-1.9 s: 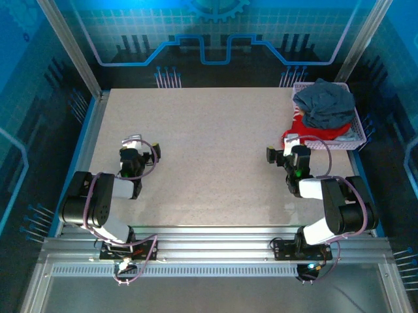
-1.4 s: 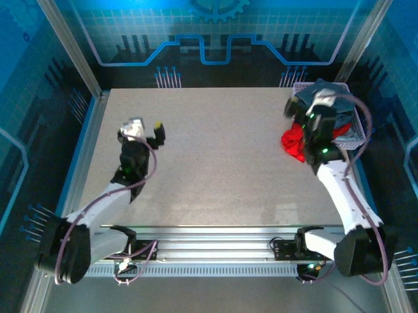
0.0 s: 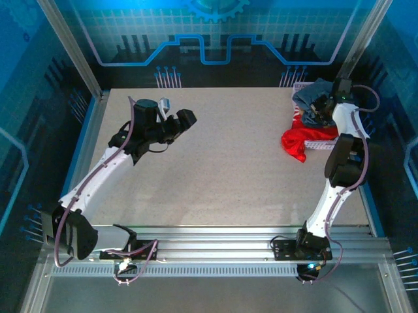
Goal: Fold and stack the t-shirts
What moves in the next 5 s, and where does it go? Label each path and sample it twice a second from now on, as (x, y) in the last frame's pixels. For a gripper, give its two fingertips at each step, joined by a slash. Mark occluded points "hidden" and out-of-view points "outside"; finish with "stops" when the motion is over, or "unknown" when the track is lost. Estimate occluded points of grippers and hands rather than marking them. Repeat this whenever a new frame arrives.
dark blue t-shirt: (323, 104) (273, 119) (223, 133) (192, 142) (189, 142) (186, 142) (185, 146) (185, 150) (184, 149) (186, 133) (192, 137)
robot's left gripper: (180, 125)/(194, 116) (178, 125)/(192, 116) (161, 132)/(177, 122) (158, 144)/(174, 136) (188, 144)/(206, 143) (199, 142)/(199, 142) (177, 121)/(178, 121) (159, 129)/(160, 128) (154, 127)/(155, 127) (137, 91)/(137, 90) (118, 88)/(118, 87)
robot's right gripper: (318, 110)/(318, 110) (314, 67)/(315, 68) (234, 61)/(235, 62) (228, 122)/(242, 127) (231, 142)/(242, 149) (242, 142)/(252, 149) (241, 139)/(252, 147) (210, 159)/(221, 168) (213, 171)/(214, 171) (254, 102)/(254, 102) (289, 93)/(289, 93)

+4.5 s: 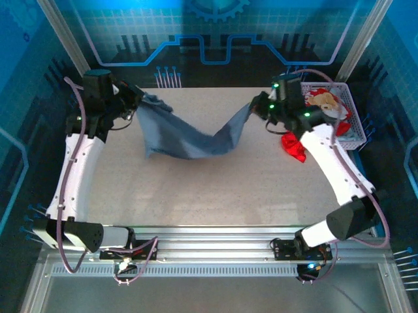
dark blue t-shirt: (186, 133) (192, 137) (198, 141) (199, 141) (199, 139) (199, 138) (199, 138) (199, 138) (200, 138) (207, 142) (211, 144)
robot's left gripper: (137, 90)/(137, 90) (119, 88)/(119, 88) (144, 98)/(144, 97) (133, 120)/(139, 108) (125, 163)/(131, 153) (134, 160)/(134, 160) (130, 152)/(130, 152) (129, 158)/(131, 156) (129, 160)/(131, 158) stops
robot's right gripper: (255, 101)/(255, 101) (289, 93)/(289, 93) (272, 102)/(272, 102) (269, 109)/(279, 118) (265, 155)/(272, 160) (264, 153)/(265, 154) (265, 151)/(271, 156) (265, 159)/(268, 161) (269, 151)/(269, 151) (270, 169)/(271, 170) (267, 160)/(272, 163)

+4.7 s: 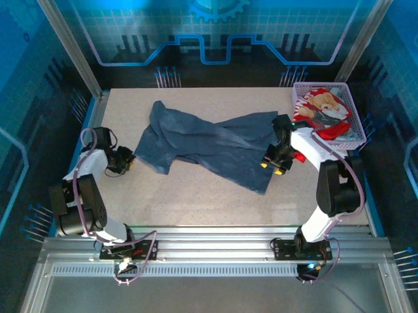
dark blue t-shirt: (211, 144) (211, 144) (208, 141) (208, 141) (208, 141) (208, 141) (206, 142) (203, 145) (200, 148) (201, 148) (206, 147)
robot's left gripper: (129, 161)/(131, 159) (129, 164)/(132, 159) (129, 160)/(134, 154) (136, 155)/(138, 153) (133, 154)/(137, 149) (137, 160)/(142, 154) (136, 156)/(136, 156) (129, 168)/(129, 168) (142, 161)/(154, 153) (131, 168)/(139, 162) (134, 169)/(141, 162)
robot's right gripper: (268, 164)/(277, 170) (265, 165)/(270, 167) (262, 143)/(270, 147) (255, 145)/(264, 149) (250, 150)/(259, 153) (249, 153)/(258, 156) (251, 153)/(260, 157) (250, 153)/(258, 157) (244, 155)/(252, 158) (240, 147)/(248, 150) (253, 143)/(261, 146)

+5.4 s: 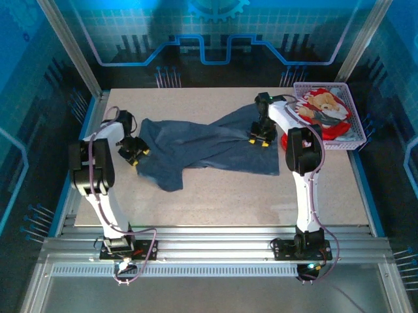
dark blue t-shirt: (210, 145) (211, 146) (213, 146) (214, 144) (215, 142) (216, 140) (216, 140) (217, 140) (215, 140) (214, 139) (200, 132)
robot's left gripper: (134, 159)/(143, 152) (140, 154)/(140, 153) (136, 160)/(136, 160) (146, 134)/(146, 134) (150, 126)/(159, 120) (131, 154)/(136, 147) (142, 152)/(148, 146) (146, 148)/(146, 148) (137, 157)/(137, 156) (131, 148)/(131, 148) (92, 95)/(92, 95)
robot's right gripper: (255, 141)/(264, 144) (256, 141)/(264, 144) (259, 141)/(267, 143) (262, 137)/(270, 140) (262, 137)/(270, 140) (258, 134)/(268, 139) (263, 151)/(273, 157) (269, 159)/(280, 165) (272, 169)/(282, 175) (272, 151)/(272, 151) (293, 100)/(293, 100)

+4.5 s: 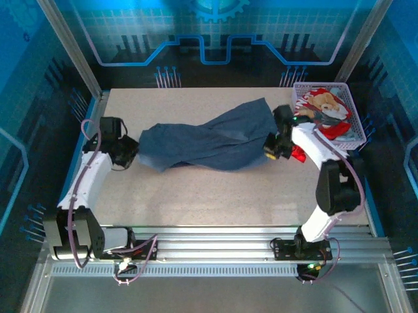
dark blue t-shirt: (214, 139) (200, 132) (196, 137) (199, 80) (199, 70) (194, 134) (191, 149) (196, 151) (198, 153) (197, 152) (195, 142)
robot's left gripper: (132, 149)/(132, 149) (92, 95)/(93, 95) (94, 54)/(94, 54) outside (78, 62)/(78, 61) (143, 193)/(143, 192) (151, 195)/(152, 195) (154, 197)/(156, 191) (144, 162)/(147, 156) (146, 161)/(148, 159) (141, 133)/(143, 129)
robot's right gripper: (272, 152)/(272, 152) (292, 100)/(292, 100) (297, 85)/(298, 86) (292, 32)/(292, 32) (295, 49)/(295, 50) (265, 155)/(265, 155) (278, 167)/(278, 167) (287, 174)/(288, 175) (274, 147)/(281, 150) (249, 147)/(257, 151) (241, 133)/(251, 139)

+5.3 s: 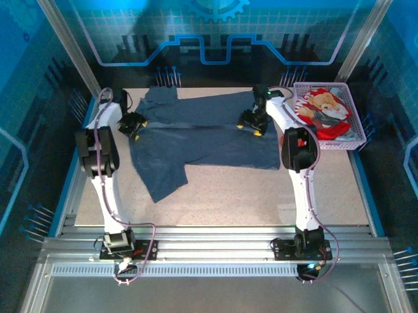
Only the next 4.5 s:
dark blue t-shirt: (198, 136) (198, 136) (198, 136) (198, 136) (198, 136) (197, 137) (194, 144) (194, 149) (196, 146) (196, 139)
robot's left gripper: (135, 134)/(142, 125) (146, 195)/(154, 185) (151, 199)/(159, 190) (154, 192)/(154, 191) (150, 185)/(150, 184) (149, 189)/(149, 189) (145, 203)/(145, 203) (144, 211)/(144, 211) (147, 168)/(147, 168) (143, 132)/(144, 132)
robot's right gripper: (243, 125)/(256, 132) (246, 138)/(259, 146) (247, 151)/(260, 159) (260, 157)/(273, 165) (271, 165)/(283, 172) (277, 167)/(283, 171) (279, 168)/(279, 168) (282, 183)/(283, 183) (280, 179)/(281, 179) (276, 156)/(277, 156)

